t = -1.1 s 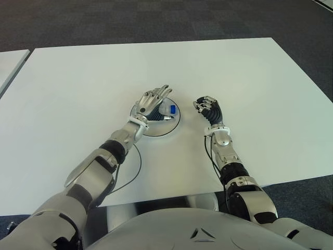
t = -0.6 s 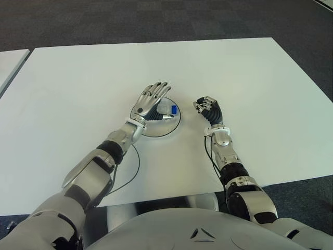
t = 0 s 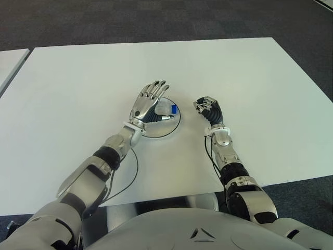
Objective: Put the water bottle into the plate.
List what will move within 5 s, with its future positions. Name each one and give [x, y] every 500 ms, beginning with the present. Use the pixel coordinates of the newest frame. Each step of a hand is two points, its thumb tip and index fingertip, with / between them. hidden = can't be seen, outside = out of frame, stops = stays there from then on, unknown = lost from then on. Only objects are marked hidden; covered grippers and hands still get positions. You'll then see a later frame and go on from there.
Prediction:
left robot hand: [174, 117]/[169, 86] [162, 113]/[151, 83] [150, 109]/[134, 81] [144, 109]/[128, 88] [138, 111]/[124, 98] [136, 118]/[125, 109] [140, 123]/[130, 118] [139, 125]/[129, 122] [140, 126]/[129, 123] [141, 127]/[131, 125] [142, 129]/[132, 128]
right robot hand: [195, 102]/[199, 103] [195, 102]/[199, 103] [196, 102]/[200, 103] [196, 105]/[200, 104] [196, 108]/[200, 107] [197, 108]/[201, 108] [199, 108]/[203, 108] [201, 110]/[205, 109] [202, 112]/[206, 111] [204, 113]/[209, 113] [207, 115]/[211, 115]

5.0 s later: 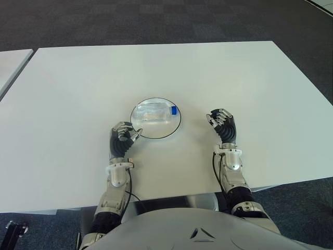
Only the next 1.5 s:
left robot hand: [142, 129]/[132, 128] [144, 133]/[135, 132] [143, 136]/[135, 134] [140, 136]/[133, 136]
right robot hand: [207, 115]/[211, 115] [211, 120]/[215, 119] [206, 118]/[211, 117] [199, 117]/[204, 115]

